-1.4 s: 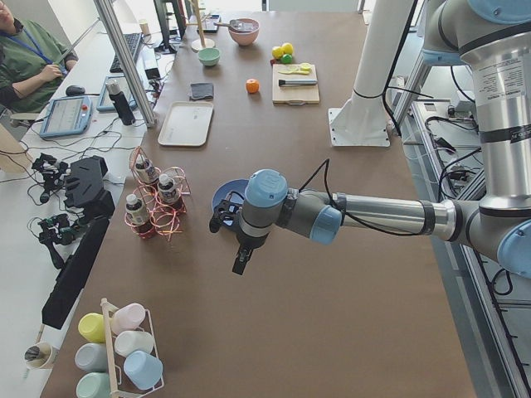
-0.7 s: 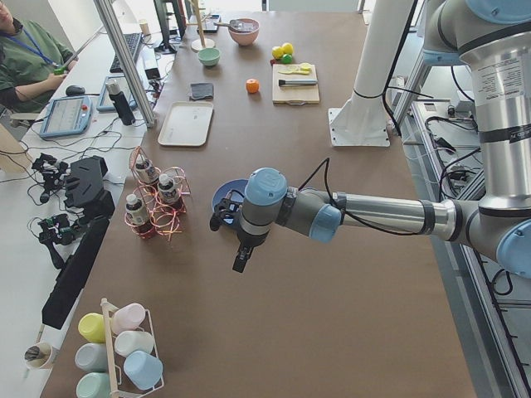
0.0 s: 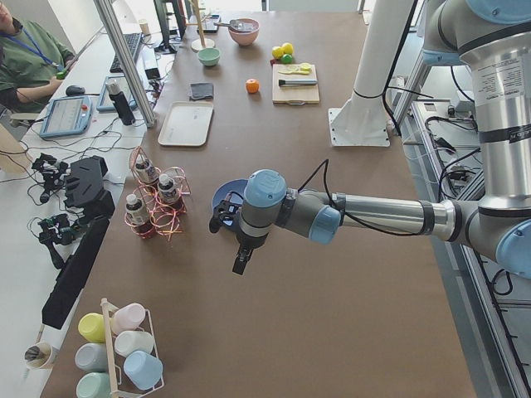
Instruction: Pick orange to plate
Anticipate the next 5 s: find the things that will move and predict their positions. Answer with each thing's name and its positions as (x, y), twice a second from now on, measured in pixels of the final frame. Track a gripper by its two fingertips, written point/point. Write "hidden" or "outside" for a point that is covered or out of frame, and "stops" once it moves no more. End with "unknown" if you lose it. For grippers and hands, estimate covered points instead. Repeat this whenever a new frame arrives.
robot's left gripper: (239, 270)/(250, 244) (238, 272)/(249, 246) (235, 269)/(246, 243) (232, 266)/(244, 240) (230, 264)/(243, 238) (232, 266)/(244, 240) (231, 261)/(235, 233) (233, 264)/(239, 236) (227, 260)/(235, 233) (225, 263)/(234, 236) (224, 247)/(230, 223)

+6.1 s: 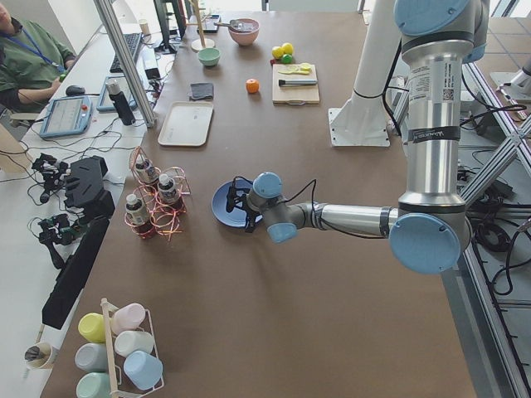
blue plate: (239, 203) (239, 203) (243, 199) (247, 194) (247, 174) (246, 146) (246, 122) (250, 121) (253, 120) stops
robot's left gripper: (246, 228)/(249, 207) (247, 234)/(249, 213) (247, 229)/(248, 222) (246, 222)/(246, 221) (238, 198)/(238, 196) (242, 168)/(242, 167) (251, 139)/(251, 138) (258, 131)/(258, 130) (259, 135)/(259, 134) (260, 135)/(258, 123) (259, 136)/(255, 119)
robot's right gripper: (267, 3)/outside (267, 3)/outside (266, 3)/outside (266, 2)/outside (259, 3)/outside (249, 20)/(251, 14) (245, 43)/(247, 36) (247, 64)/(250, 56) (250, 69)/(252, 61) (251, 76)/(253, 67) (250, 88)/(252, 79)

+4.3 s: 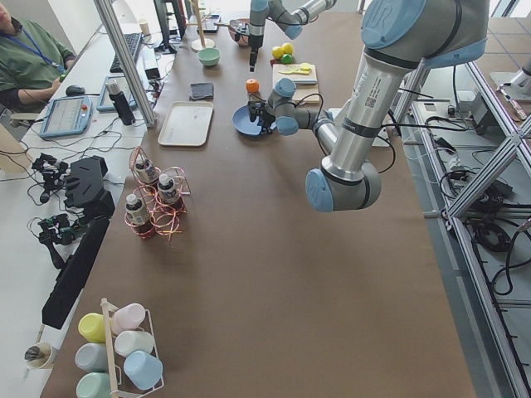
orange fruit: (252, 85) (252, 85) (250, 85) (248, 85) (247, 85) hidden hidden hidden hidden (255, 118) (255, 118)
robot's left gripper: (260, 135)/(259, 127) (259, 136)/(256, 119) (258, 136)/(255, 119) (256, 136)/(254, 119) (243, 149)/(245, 132) (230, 172)/(235, 155) (223, 179)/(228, 161) (222, 178)/(227, 160) (221, 192)/(227, 172) (217, 244)/(230, 222) (216, 260)/(231, 238)
robot's right gripper: (252, 72)/(254, 64) (250, 83)/(252, 74) (252, 91)/(253, 82) (251, 90)/(252, 83) (247, 95)/(249, 87) (251, 112)/(252, 104) (253, 123)/(254, 115) (253, 123)/(255, 113) (254, 95)/(257, 86) (253, 59)/(255, 50) (250, 28)/(249, 18)

